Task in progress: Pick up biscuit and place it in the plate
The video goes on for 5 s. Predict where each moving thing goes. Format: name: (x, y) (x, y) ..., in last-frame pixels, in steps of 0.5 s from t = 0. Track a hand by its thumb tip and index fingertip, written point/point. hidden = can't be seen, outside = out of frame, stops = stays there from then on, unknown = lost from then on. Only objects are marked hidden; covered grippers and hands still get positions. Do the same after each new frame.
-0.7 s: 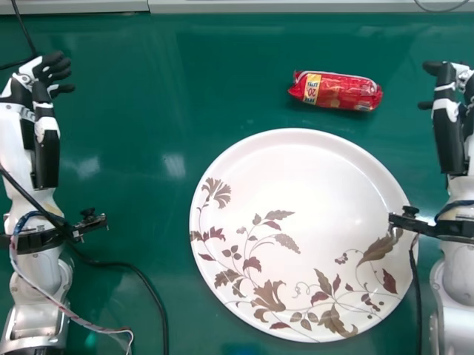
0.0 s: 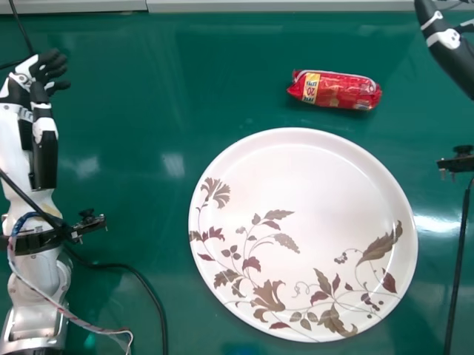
red biscuit packet: (334, 89) (334, 89) (334, 89) (334, 89) (334, 89) (334, 89) (330, 80) (328, 66) (323, 52) (296, 93) (271, 174)
left robot hand: (36, 84)/(57, 53) (38, 83)/(59, 52) (37, 82)/(58, 51) (36, 82)/(56, 50) (34, 81)/(54, 50) (30, 81)/(51, 47) (25, 83)/(46, 49) (24, 84)/(44, 51) (24, 85)/(45, 52) (26, 89)/(47, 56) (30, 93)/(51, 61)
right robot hand: (420, 0)/(430, 0) (350, 29)/(375, 6) (334, 53)/(361, 25) (331, 76)/(356, 48) (328, 98)/(351, 70) (332, 108)/(358, 75) (326, 97)/(349, 66) (325, 84)/(347, 53) (320, 74)/(345, 36) (296, 119)/(320, 72) (275, 199)/(291, 150)

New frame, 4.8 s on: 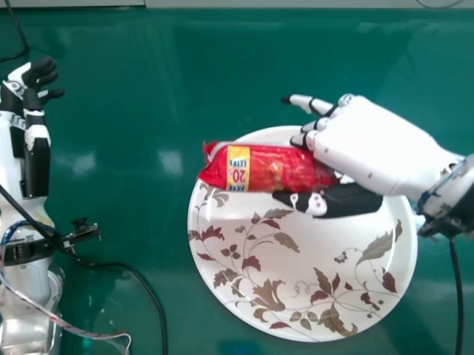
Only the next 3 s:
red biscuit packet: (270, 169) (274, 182) (279, 196) (282, 208) (282, 213) stops
left robot hand: (30, 91)/(51, 58) (29, 95)/(50, 65) (28, 99)/(50, 71) (27, 103)/(49, 77) (28, 109)/(50, 84) (26, 121)/(46, 95) (23, 131)/(41, 102)
right robot hand: (273, 195)/(291, 144) (279, 206)/(291, 158) (284, 217)/(291, 172) (289, 231)/(290, 181) (292, 220)/(290, 152) (306, 156)/(310, 101) (324, 116)/(328, 74)

